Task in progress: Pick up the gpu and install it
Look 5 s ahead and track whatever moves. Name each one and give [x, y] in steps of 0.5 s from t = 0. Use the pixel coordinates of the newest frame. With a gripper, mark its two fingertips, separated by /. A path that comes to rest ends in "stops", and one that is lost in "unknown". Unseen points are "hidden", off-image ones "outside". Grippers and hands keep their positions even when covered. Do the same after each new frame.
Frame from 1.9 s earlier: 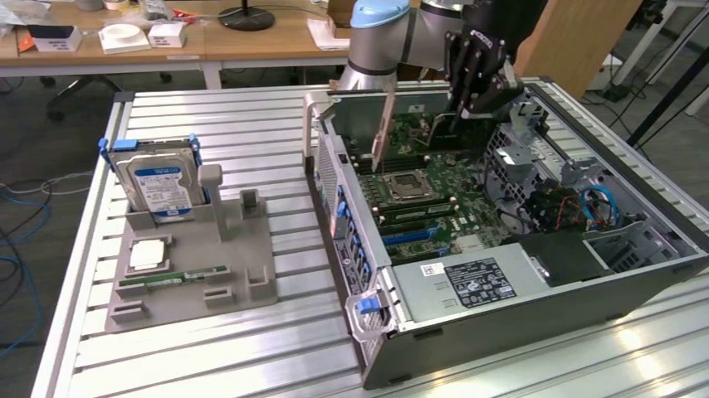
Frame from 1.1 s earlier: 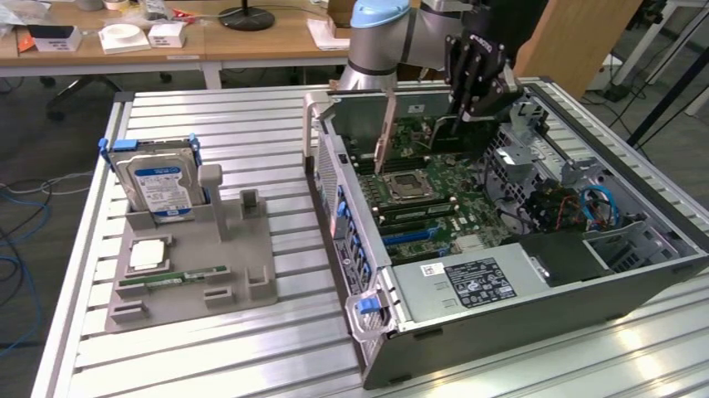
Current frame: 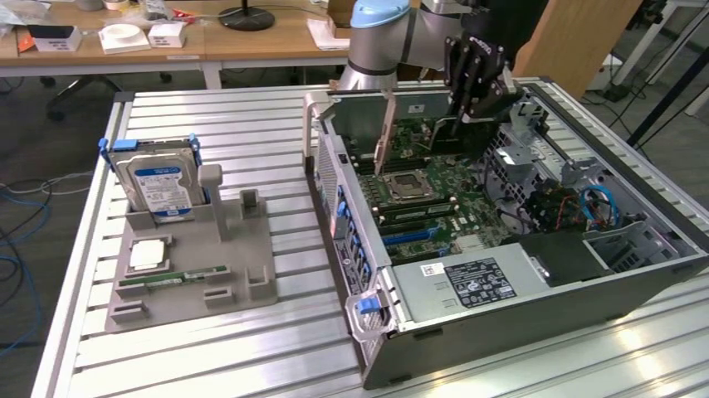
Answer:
graphics card: [435, 135] [434, 136] [433, 138] [432, 139] [432, 142] [431, 144] [431, 147] [430, 149] [430, 151] stops
gripper: [452, 126]/[457, 134] [451, 127]/[456, 135] [449, 127]/[454, 135] [448, 129]/[454, 137] [448, 132]/[453, 140] [447, 134]/[452, 142] [447, 136]/[452, 145] [447, 139]/[452, 147] [446, 142]/[452, 150] [446, 145]/[451, 153] [445, 148]/[450, 156]

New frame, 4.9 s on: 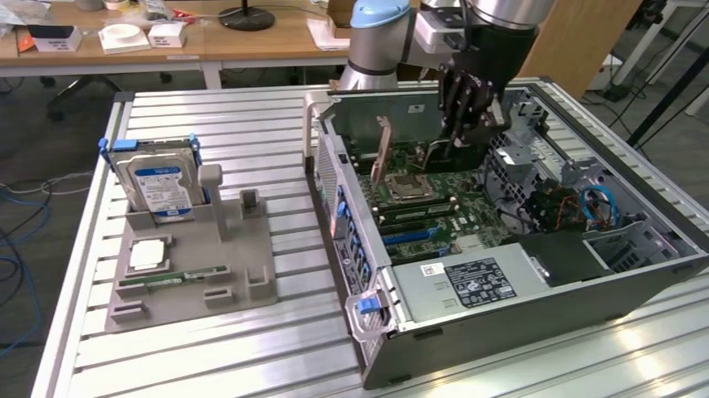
graphics card: [429, 156] [428, 159] [428, 161] [427, 164] [427, 166] [427, 167] [427, 168] [427, 169] [425, 172] [424, 174] [423, 177]
gripper: [445, 147]/[450, 156] [444, 150]/[449, 158] [444, 153]/[449, 161] [443, 155]/[448, 163] [443, 156]/[448, 165] [443, 157]/[448, 165] [443, 158]/[448, 166] [443, 159]/[448, 168] [441, 162]/[446, 170] [440, 165]/[445, 173] [438, 168]/[443, 176]

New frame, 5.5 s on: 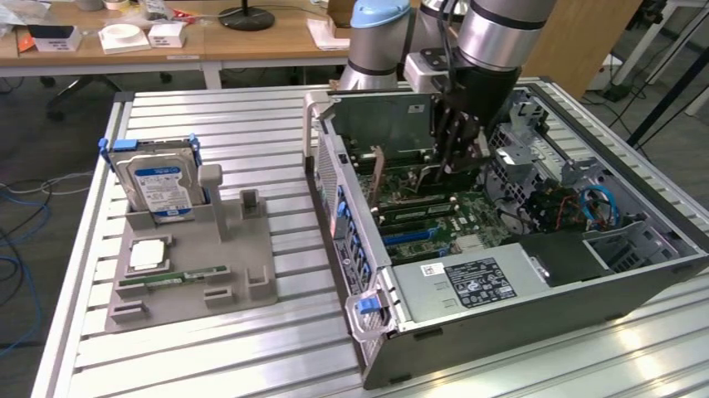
graphics card: [421, 181] [420, 185] [420, 188] [421, 190] [421, 193] [422, 196] [420, 198] [417, 200] [414, 203] stops
gripper: [437, 172]/[441, 180] [435, 175]/[440, 183] [435, 177]/[440, 186] [437, 180]/[441, 189] [438, 184]/[442, 192] [438, 187]/[443, 195] [436, 189]/[441, 198] [434, 192]/[438, 200] [431, 194]/[436, 203] [429, 197]/[434, 205] [427, 199]/[432, 208]

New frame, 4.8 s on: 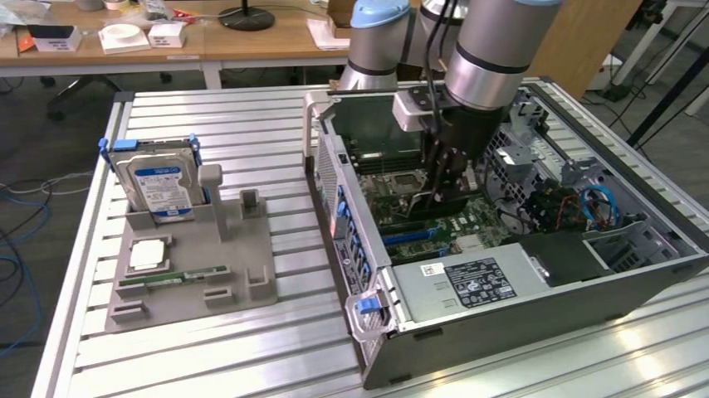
graphics card: [411, 207] [410, 208] [409, 209] [408, 210] [407, 212] [406, 213] [405, 215] [404, 216] [403, 218] stops
gripper: [428, 198]/[432, 207] [426, 200]/[430, 209] [425, 201]/[430, 210] [425, 202]/[429, 211] [424, 203]/[429, 212] [423, 205]/[427, 214] [422, 207]/[426, 216] [421, 209]/[425, 217] [420, 210]/[424, 219] stops

